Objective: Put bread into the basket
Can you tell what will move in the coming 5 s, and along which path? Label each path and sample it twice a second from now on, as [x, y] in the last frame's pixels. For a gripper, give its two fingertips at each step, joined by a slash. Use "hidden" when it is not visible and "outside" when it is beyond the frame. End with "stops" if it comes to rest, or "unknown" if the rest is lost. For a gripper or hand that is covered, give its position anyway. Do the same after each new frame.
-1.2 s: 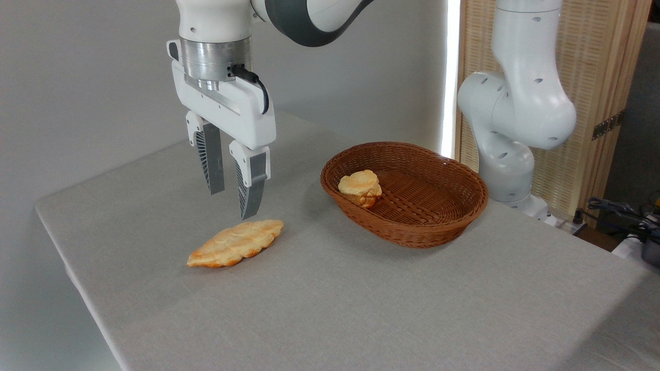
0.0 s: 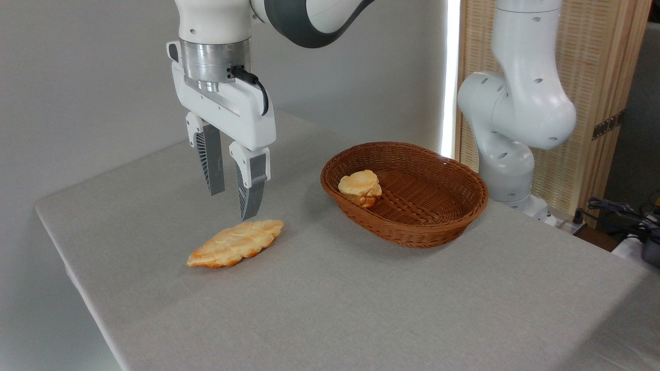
long leaf-shaped golden bread: [236, 243] [236, 243] [236, 243] [236, 243] [236, 244] [236, 244] [236, 245] [233, 244] [236, 228] [257, 195] [336, 177]
robot gripper: [217, 193]/[247, 218] [217, 194]/[247, 219] [223, 206]/[251, 231] [225, 216]/[250, 240] [226, 223]/[249, 248] [227, 231]/[247, 255] [228, 238]/[244, 257] [224, 237]/[239, 253] [227, 219]/[242, 235] [247, 185]/[265, 200] [325, 172]/[346, 183]

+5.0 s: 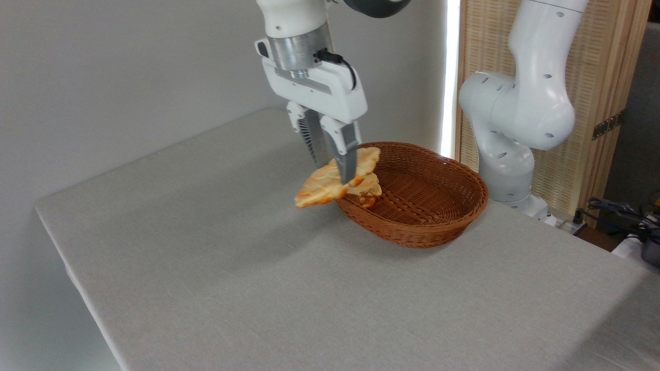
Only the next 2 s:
long leaf-shaped golden bread: [336, 177] [362, 186] [383, 195] [384, 201] [384, 201]
robot gripper: [325, 172]/[346, 183] [343, 176]/[369, 188] [354, 177]/[384, 191] [325, 173]/[357, 190] [278, 173]/[309, 194]

